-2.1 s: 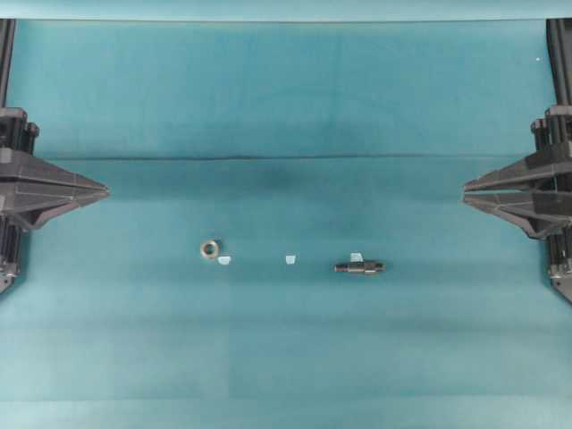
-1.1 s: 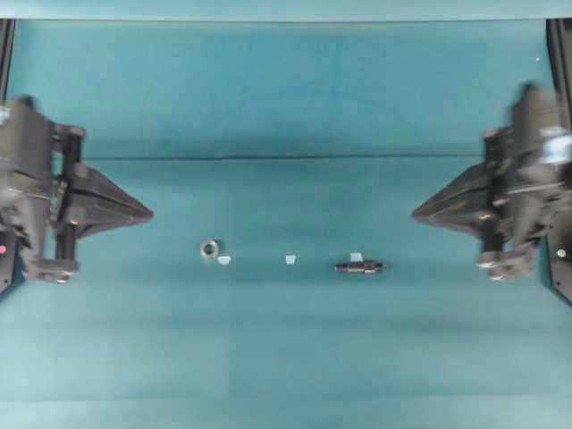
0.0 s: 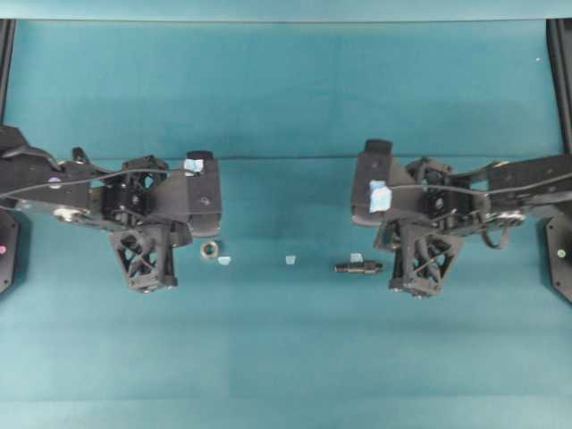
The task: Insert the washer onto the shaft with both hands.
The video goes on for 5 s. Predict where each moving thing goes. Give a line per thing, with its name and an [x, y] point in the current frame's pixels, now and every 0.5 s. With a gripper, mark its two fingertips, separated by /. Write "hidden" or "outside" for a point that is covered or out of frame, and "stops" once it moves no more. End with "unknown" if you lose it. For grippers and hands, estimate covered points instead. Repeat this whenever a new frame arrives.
robot's left gripper: [192, 238]/[192, 239] [205, 233]/[205, 235] [205, 224]/[203, 252] [206, 217]/[201, 266] [212, 221]/[208, 268] [213, 223]/[211, 270] stops
robot's right gripper: [378, 245]/[378, 245] [366, 249]/[366, 246] [367, 283]/[365, 224] [368, 284]/[365, 227] [369, 287]/[365, 231] [368, 290]/[364, 235] [367, 292]/[364, 238] stops

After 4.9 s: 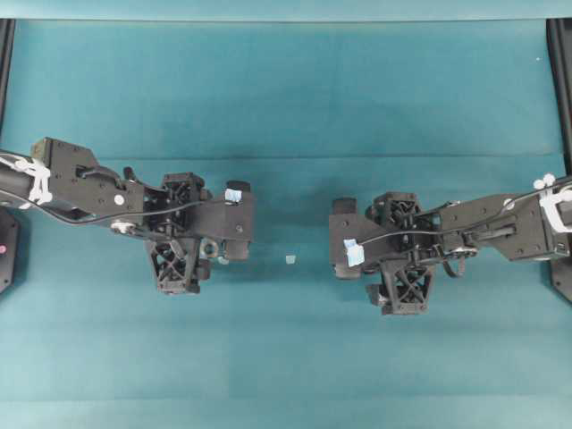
metal washer: [209, 249] [209, 249] [209, 249] [209, 249] [209, 249] [210, 251] [211, 253] [211, 253] [212, 254] [221, 249] [230, 245]
dark metal shaft: [359, 267] [359, 267] [359, 267] [359, 267] [359, 267] [359, 266] [358, 265] [357, 263] [356, 262] [354, 257] [352, 252]
robot's left gripper: [214, 223]/[212, 270] [216, 225]/[213, 272] [216, 225]/[213, 272] [216, 225]/[213, 272] [216, 225]/[213, 272] [215, 233]/[213, 268] [212, 243]/[211, 262] [214, 243]/[212, 262] [214, 243]/[213, 262] [223, 235]/[222, 255] [234, 231]/[233, 252]
robot's right gripper: [368, 295]/[365, 241] [370, 295]/[367, 241] [372, 294]/[369, 241] [375, 294]/[371, 240] [375, 294]/[372, 240] [372, 287]/[370, 244] [366, 263]/[366, 257] [367, 263]/[366, 257] [367, 263]/[366, 257] [358, 256]/[358, 250] [357, 256]/[357, 250]

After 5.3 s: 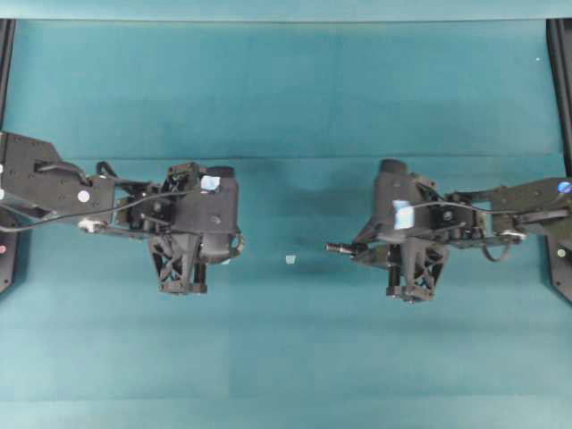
metal washer: [234, 242] [250, 242] [259, 247] [269, 247] [279, 248] [287, 250] [295, 254] [301, 257] [305, 257] [312, 260] [316, 262]
dark metal shaft: [350, 249] [345, 260] [336, 255] [332, 258] [327, 260] [321, 262] stops
robot's left gripper: [240, 231]/[239, 252] [254, 230]/[254, 251] [261, 235]/[262, 256] [267, 235]/[268, 256] [279, 236]/[280, 257] [289, 238]/[290, 259] [296, 243]/[296, 265] [302, 245]/[302, 266] [306, 245]/[307, 267] [312, 246]/[313, 267] [314, 249]/[315, 270]
robot's right gripper: [356, 253]/[356, 247] [352, 263]/[352, 258] [341, 259]/[341, 253] [339, 264]/[339, 258] [333, 265]/[333, 259] [328, 267]/[328, 261] stops

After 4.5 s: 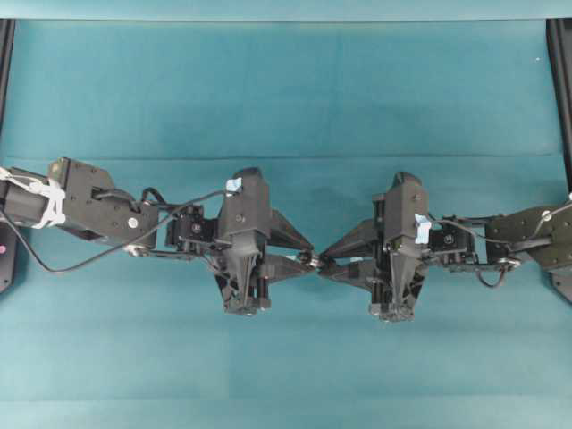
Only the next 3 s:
metal washer: [312, 260] [316, 262] [320, 264] [320, 265] [319, 267] [318, 270] [317, 272]
robot's left gripper: [312, 247]/[313, 268] [315, 249]/[316, 270] [319, 254]/[320, 275] [323, 255]/[324, 276] [324, 228]/[328, 282] [291, 211]/[294, 266] [232, 211]/[233, 266]

